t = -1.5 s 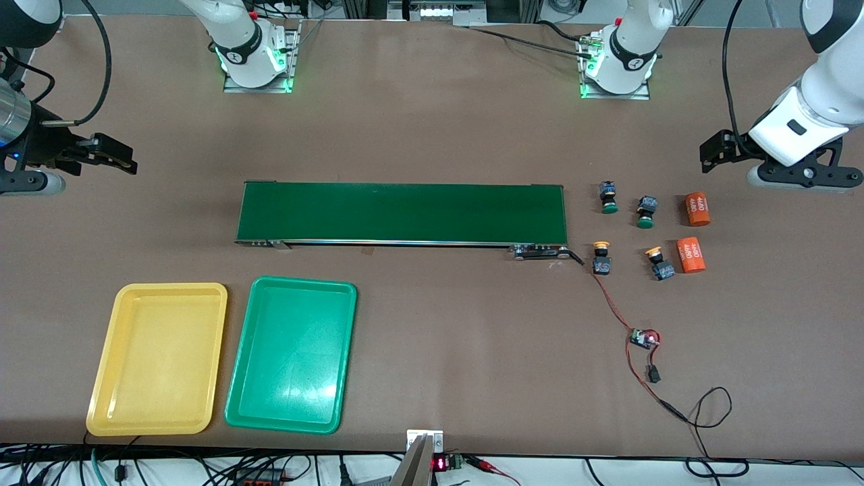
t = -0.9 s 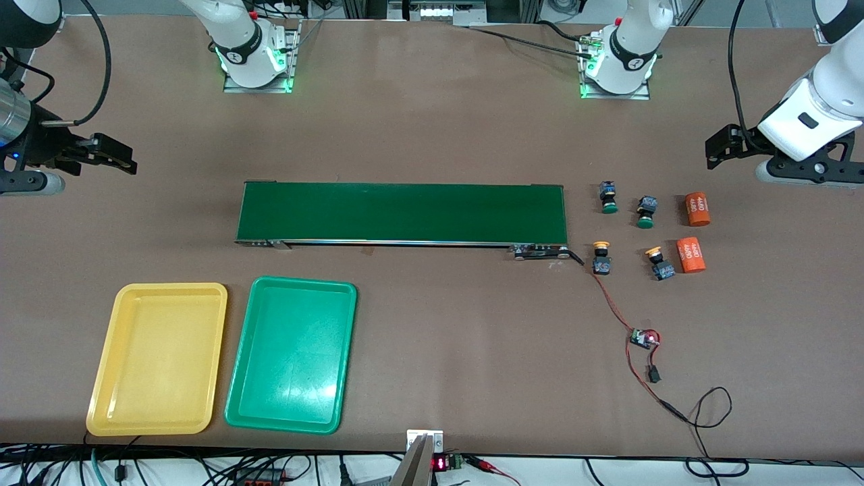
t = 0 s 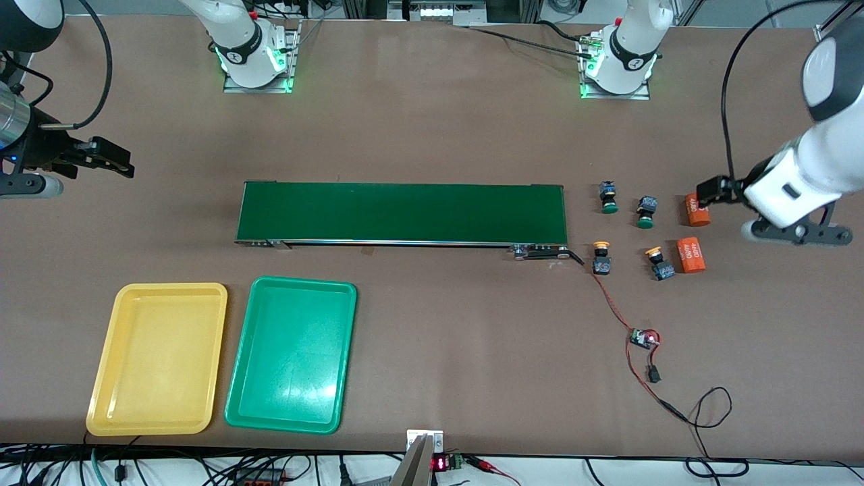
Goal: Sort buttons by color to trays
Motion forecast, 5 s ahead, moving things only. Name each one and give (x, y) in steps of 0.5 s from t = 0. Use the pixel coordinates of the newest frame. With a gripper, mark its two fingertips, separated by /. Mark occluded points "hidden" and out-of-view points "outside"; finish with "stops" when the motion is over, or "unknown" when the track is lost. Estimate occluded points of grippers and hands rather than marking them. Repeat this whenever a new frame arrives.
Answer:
yellow push button: (602, 258) (602, 258) (602, 258) hidden hidden hidden (597, 223) hidden hidden (514, 213) (510, 213)
robot's left gripper: (701, 203)/(753, 207) (667, 235)/(712, 238) (609, 272)/(647, 272) (587, 263)/(622, 263) (589, 262)/(610, 263) (605, 258)/(622, 259) (558, 220)/(575, 224) (529, 215)/(545, 218) (519, 223)/(554, 226) (609, 254)/(650, 246) (669, 263)/(709, 257)
robot's right gripper: (78, 174)/(130, 173) (88, 176)/(142, 174) (89, 176)/(143, 174) (90, 176)/(143, 174) (91, 175)/(144, 173) (93, 176)/(146, 173) (97, 176)/(150, 173) stops

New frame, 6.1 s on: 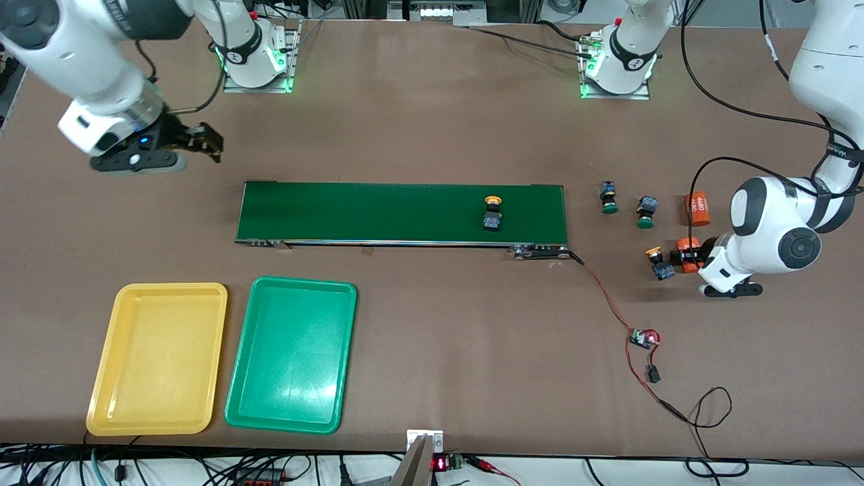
yellow push button: (493, 213) (484, 213) (476, 213) (468, 213) (461, 213) (453, 213) (445, 213) (439, 213) (430, 213) (423, 213) (416, 213)
orange cylinder: (690, 254) (703, 256) (692, 265) (617, 246) (560, 219) (529, 207) (524, 207) (518, 209) (508, 211) (502, 212) (494, 212)
robot's left gripper: (673, 257)/(702, 255) (692, 257)/(712, 258) (682, 261)/(700, 273) (616, 241)/(625, 261) (552, 204)/(553, 225) (529, 195)/(531, 214) (526, 196)/(527, 220) (546, 197)/(556, 233) (586, 213)/(624, 235) (644, 241)/(689, 247) (660, 269)/(700, 259)
robot's right gripper: (169, 163)/(216, 160) (239, 154)/(284, 153) (280, 164)/(321, 165) (299, 170)/(339, 170) (300, 171)/(340, 171) (303, 176)/(343, 176) (319, 173)/(358, 173) (320, 174)/(359, 174) (346, 172)/(384, 174) (373, 186)/(410, 190) (382, 201)/(419, 206)

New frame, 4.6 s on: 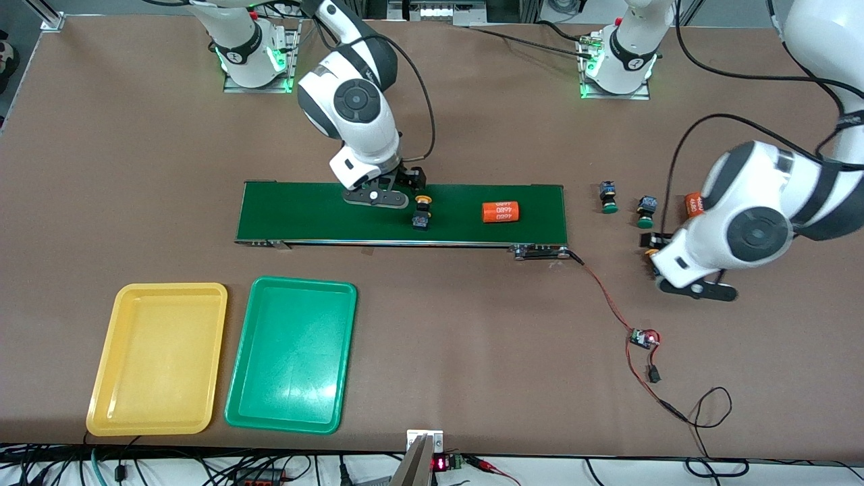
yellow push button: (423, 213) (415, 213) hidden hidden (379, 221) (284, 239) (180, 269) (140, 300) (141, 322) stops
yellow push button: (660, 263) (660, 263) (660, 263) (660, 263) (639, 256) (613, 242) hidden hidden hidden hidden (497, 213)
orange cylinder: (501, 212) (493, 212) (485, 212) (477, 212) (470, 211) (462, 211) (455, 211) (447, 211) (440, 211) (432, 211) (425, 211)
robot's left gripper: (651, 243)/(696, 249) (657, 272)/(695, 261) (648, 276)/(680, 264) (650, 269)/(667, 262) (632, 263)/(648, 259) (577, 236)/(594, 234) (508, 203)/(524, 203) (509, 218)/(526, 218) (521, 223)/(559, 220) (611, 232)/(653, 224) (684, 225)/(722, 217)
robot's right gripper: (375, 187)/(412, 191) (382, 203)/(419, 208) (383, 213)/(418, 218) (383, 222)/(408, 225) (361, 236)/(376, 239) (277, 263)/(295, 264) (139, 293)/(158, 290) (134, 326)/(151, 323) (124, 344)/(141, 340) (125, 345)/(147, 340) (109, 348)/(153, 337)

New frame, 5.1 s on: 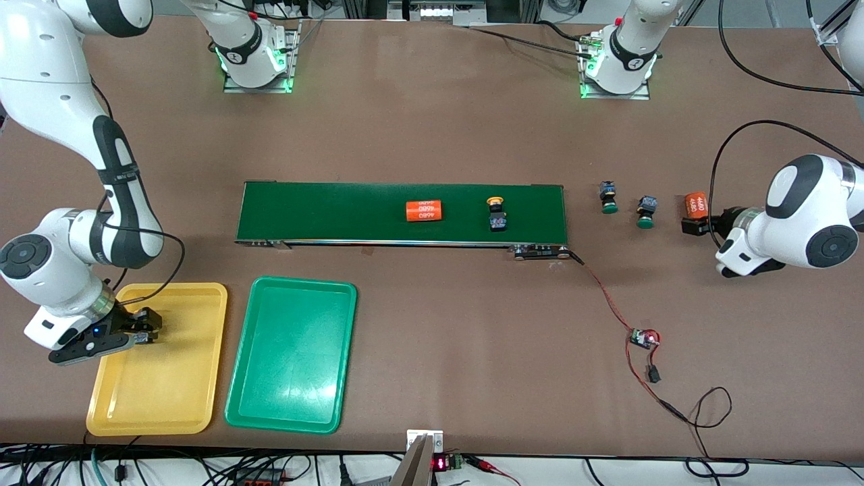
yellow push button: (497, 213) (490, 213) (482, 213) (475, 213) (467, 213) (460, 213) (452, 213) (445, 213) (437, 213) (430, 213) (422, 213)
orange cylinder: (424, 211) (417, 211) (409, 211) (402, 211) (394, 211) (387, 211) (379, 211) (372, 210) (364, 210) (357, 210) (349, 209)
orange cylinder: (698, 208) (698, 208) (698, 209) (692, 215) (679, 227) hidden hidden hidden hidden hidden (507, 211)
robot's left gripper: (685, 221)/(723, 213) (682, 210)/(718, 206) (681, 212)/(705, 210) (690, 219)/(709, 218) (652, 234)/(673, 236) (620, 232)/(641, 233) (568, 213)/(584, 225) (537, 200)/(544, 218) (523, 198)/(527, 219) (548, 204)/(566, 236) (581, 224)/(621, 234)
robot's right gripper: (109, 347)/(153, 336) (113, 309)/(159, 302) (137, 258)/(184, 253) (184, 205)/(230, 203) (244, 183)/(290, 182) (242, 185)/(288, 184) (239, 185)/(284, 185) (238, 186)/(284, 185) (250, 182)/(296, 185) (269, 185)/(313, 188) (312, 182)/(354, 178)

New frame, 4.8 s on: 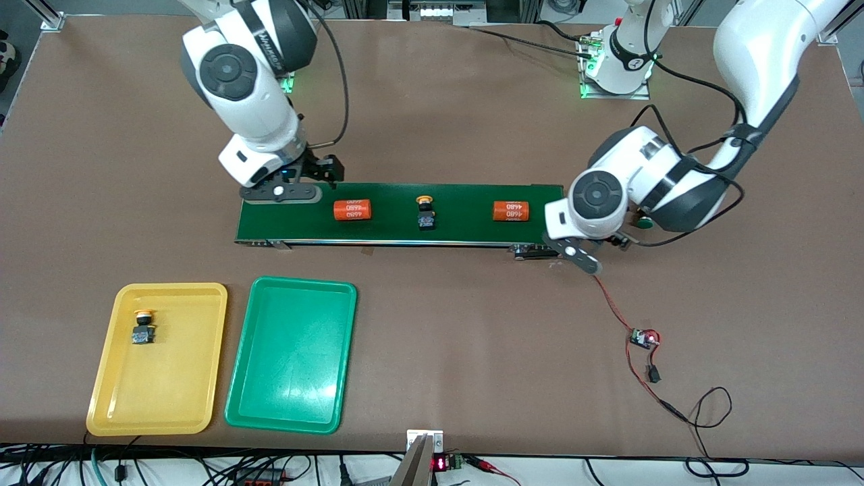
yellow push button: (425, 213) (418, 213) (409, 213) (402, 213) (394, 213) (386, 213) hidden hidden hidden hidden hidden
green push button: (647, 212) hidden (647, 212) (647, 212) (647, 212) (647, 211) (641, 213) hidden hidden hidden (496, 205)
orange cylinder: (352, 209) (345, 209) (336, 209) (329, 209) (321, 209) (312, 209) (304, 209) (296, 209) (288, 209) (281, 208) (273, 208)
orange cylinder: (510, 211) (503, 211) (495, 211) (487, 211) (479, 211) (471, 211) (462, 211) (454, 211) (446, 211) (438, 211) (430, 211)
robot's left gripper: (579, 218)/(612, 240) (607, 226)/(648, 229) (651, 226)/(692, 229) (635, 216)/(671, 222) (633, 201)/(667, 207) (643, 205)/(659, 209) (648, 212)/(663, 216) (566, 209)/(582, 211) (506, 199)/(521, 199) (505, 205)/(540, 202) (573, 215)/(610, 206)
robot's right gripper: (289, 186)/(332, 186) (329, 180)/(370, 174) (343, 186)/(382, 179) (348, 192)/(387, 189) (358, 200)/(396, 197) (359, 205)/(396, 201) (353, 218)/(389, 215) (352, 223)/(384, 221) (353, 229)/(369, 228) (310, 251)/(327, 252) (226, 284)/(245, 283)

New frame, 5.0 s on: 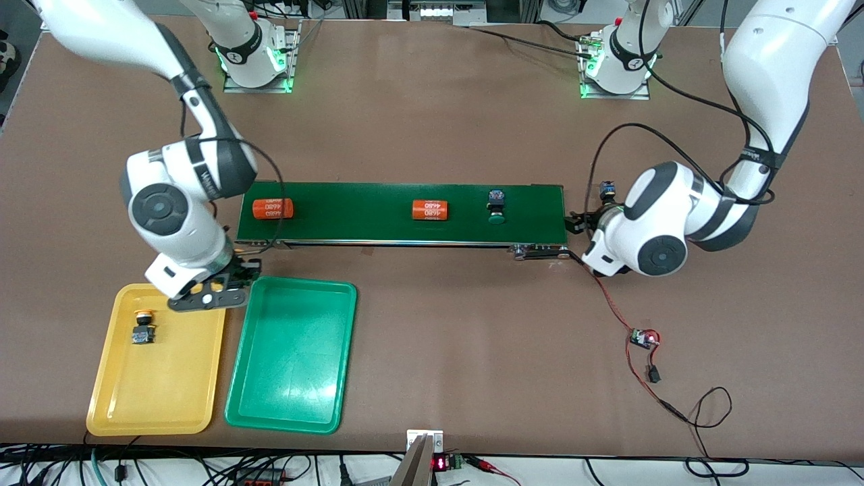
green push button: (495, 205) (488, 205) (479, 205) (471, 205) (463, 205) (455, 205) (448, 205) (440, 205) (432, 205) (424, 205) (419, 205)
green push button: (609, 197) (609, 197) (611, 197) (618, 198) (599, 201) (543, 207) (520, 207) (512, 208) (504, 208) (497, 208) (491, 208)
orange cylinder: (273, 208) (265, 208) (256, 208) (248, 208) (239, 208) (220, 211) (197, 219) stops
orange cylinder: (429, 211) (422, 209) (413, 209) (405, 209) (397, 209) (389, 209) (380, 209) (373, 209) (365, 209) (358, 209) (352, 209)
robot's left gripper: (574, 215)/(612, 206) (590, 202)/(626, 199) (590, 194)/(620, 192) (606, 193)/(619, 193) (599, 201)/(613, 201) (529, 205)/(542, 205) (511, 202)/(534, 201) (545, 227)/(585, 219) (614, 244)/(657, 242) (681, 228)/(729, 233) (693, 183)/(747, 190)
robot's right gripper: (225, 285)/(244, 283) (198, 309)/(216, 307) (171, 327)/(189, 324) (171, 333)/(190, 330) (153, 339)/(195, 331) (149, 324)/(193, 318) (171, 285)/(216, 280) (208, 244)/(251, 240) (262, 201)/(303, 201) (300, 181)/(341, 182) (344, 172)/(383, 173)

